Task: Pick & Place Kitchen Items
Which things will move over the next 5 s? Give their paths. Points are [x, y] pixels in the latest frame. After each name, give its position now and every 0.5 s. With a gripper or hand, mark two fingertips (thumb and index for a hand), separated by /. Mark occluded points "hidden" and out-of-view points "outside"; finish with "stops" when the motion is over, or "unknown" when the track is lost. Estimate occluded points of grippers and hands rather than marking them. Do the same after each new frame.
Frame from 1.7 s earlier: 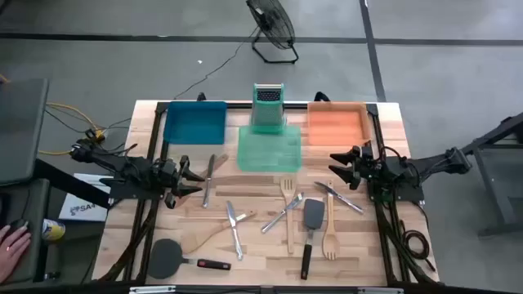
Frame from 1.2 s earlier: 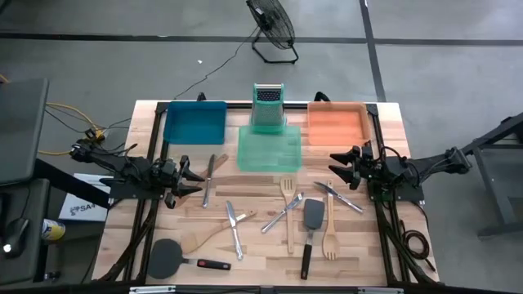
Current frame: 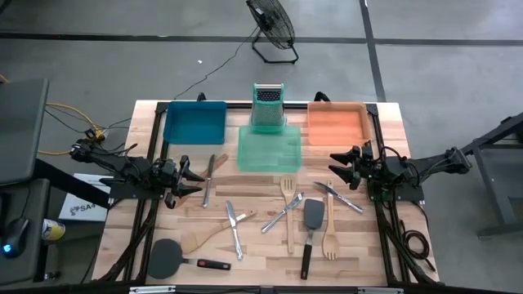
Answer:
robot's right gripper: [329, 166]/[330, 155] [329, 166]/[330, 155] [329, 166]/[330, 155] [329, 166]/[330, 155] [332, 160]/[330, 155] [334, 156]/[333, 152] [339, 162]/[345, 161] [344, 185]/[353, 180] [345, 206]/[353, 194] [345, 205]/[354, 192] [339, 201]/[347, 188]

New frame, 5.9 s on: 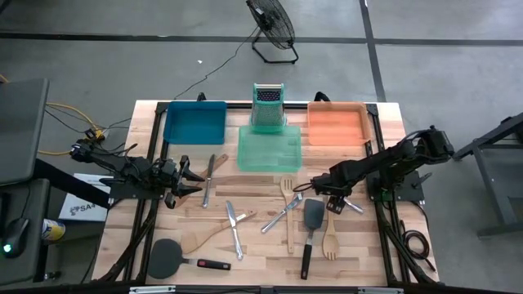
silver table knife: [339, 198] [339, 198] [340, 198] [340, 198] [341, 198] [340, 191] hidden hidden hidden [339, 122] [338, 125]
robot's right gripper: [337, 203]/[342, 193] [338, 200]/[341, 195] [340, 199]/[340, 197] [340, 199]/[341, 198] [342, 199]/[343, 198] [334, 184]/[335, 183] [328, 151]/[329, 150] [337, 126]/[338, 124] [343, 123]/[344, 122] [341, 124]/[342, 123] [339, 126]/[339, 125]

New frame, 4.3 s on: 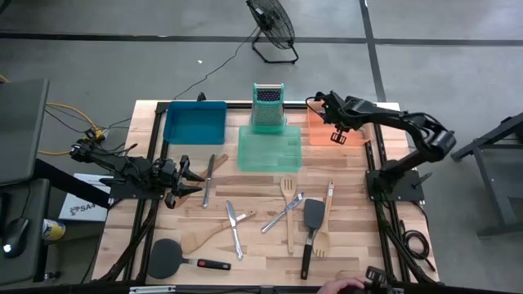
human hand: [346, 292]/[364, 286] [351, 287]/[366, 275] [353, 283]/[367, 273] [355, 284]/[368, 273] [364, 292]/[376, 288] outside outside outside outside outside outside
robot's right gripper: [342, 123]/[343, 122] [339, 127]/[340, 125] [338, 126]/[339, 124] [337, 127]/[340, 123] [331, 123]/[336, 118] [316, 140]/[318, 132] [308, 168]/[307, 160] [304, 190]/[301, 182] [291, 207]/[286, 199] [285, 215]/[279, 205] [285, 217]/[279, 208]

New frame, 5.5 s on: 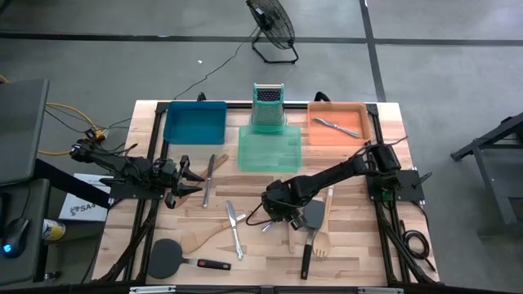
silver table knife: [283, 212] [283, 212] [284, 212] [283, 210] [287, 201] [290, 187] [297, 174] [308, 164] [320, 155] [330, 144] [337, 134]
robot's right gripper: [284, 216]/[279, 209] [283, 214]/[282, 212] [283, 215]/[283, 213] [282, 212]/[281, 211] [287, 200]/[286, 199] [292, 189]/[292, 188] [296, 175]/[296, 174] [305, 162]/[305, 161] [318, 157]/[318, 155] [328, 146]/[328, 145] [334, 135]/[334, 134]

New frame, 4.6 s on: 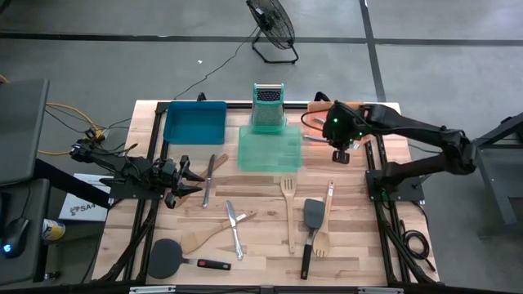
silver table knife: [332, 141] [338, 132] [342, 123] [340, 123] [338, 123] [336, 123] [335, 124] [334, 124] [334, 125] [332, 131] [332, 131]
human hand: outside outside [374, 289]/[387, 282] [368, 282]/[379, 271] [363, 275]/[371, 260] [358, 269]/[364, 251] [356, 268]/[362, 250] [355, 267]/[361, 249] [356, 267]/[362, 249] [357, 267]/[362, 249] [373, 280]/[378, 256]
robot's right gripper: [329, 144]/[330, 142] [335, 133]/[336, 132] [339, 124]/[339, 123] [335, 119]/[336, 118] [335, 122]/[336, 120] [333, 123]/[333, 122] [330, 127]/[331, 126] [331, 126]/[332, 124] [330, 127]/[331, 125] [329, 128]/[331, 124] [326, 121]/[329, 116]

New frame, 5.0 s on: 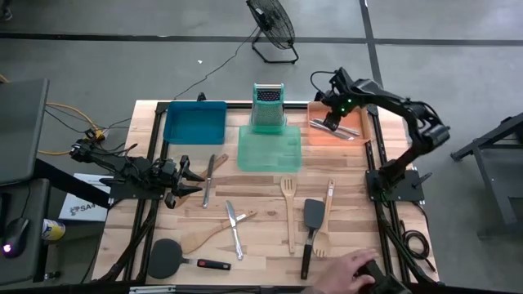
human hand: [373, 280]/[378, 256] [368, 292]/[376, 283] outside outside outside outside outside outside outside outside outside
robot's left gripper: [204, 182]/[202, 190] [204, 182]/[202, 190] [204, 182]/[202, 190] [204, 182]/[202, 190] [204, 182]/[202, 189] [205, 175]/[203, 182] [204, 163]/[205, 166] [206, 169]/[210, 170] [204, 186]/[211, 186] [207, 183]/[215, 184] [206, 182]/[214, 183]
robot's right gripper: [326, 121]/[329, 116] [310, 127]/[311, 121] [306, 147]/[305, 139] [305, 154]/[304, 146] [304, 156]/[304, 148] [303, 152]/[304, 144] [303, 149]/[305, 142] [304, 144]/[307, 137] [307, 140]/[310, 133] stops

